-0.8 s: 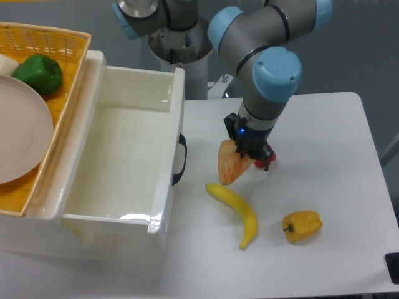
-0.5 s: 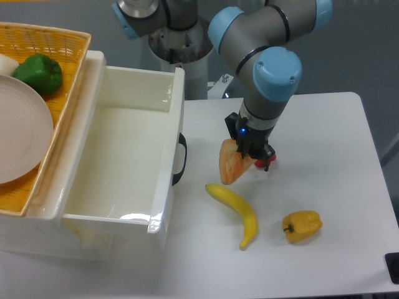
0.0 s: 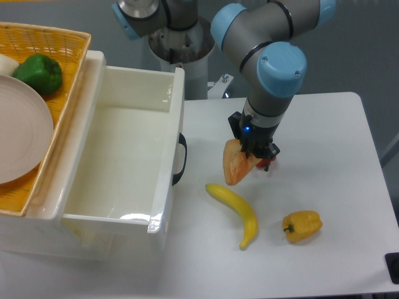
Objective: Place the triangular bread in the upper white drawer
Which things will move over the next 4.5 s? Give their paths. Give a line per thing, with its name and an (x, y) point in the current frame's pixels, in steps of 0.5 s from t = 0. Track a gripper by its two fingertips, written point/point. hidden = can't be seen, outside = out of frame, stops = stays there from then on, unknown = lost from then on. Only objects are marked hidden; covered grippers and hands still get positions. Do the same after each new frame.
triangular bread: (239, 161) (237, 151) (224, 143) (198, 135) (166, 130) (134, 129) (124, 145) (114, 160) (110, 167) (110, 167)
gripper: (246, 155)/(246, 155) (247, 149)/(247, 149) (232, 135)/(232, 135) (206, 126)/(206, 126) (171, 121)/(171, 121) (138, 121)/(138, 121) (130, 127)/(123, 123) (143, 133)/(107, 111) (168, 132)/(129, 111) (211, 140)/(172, 126)

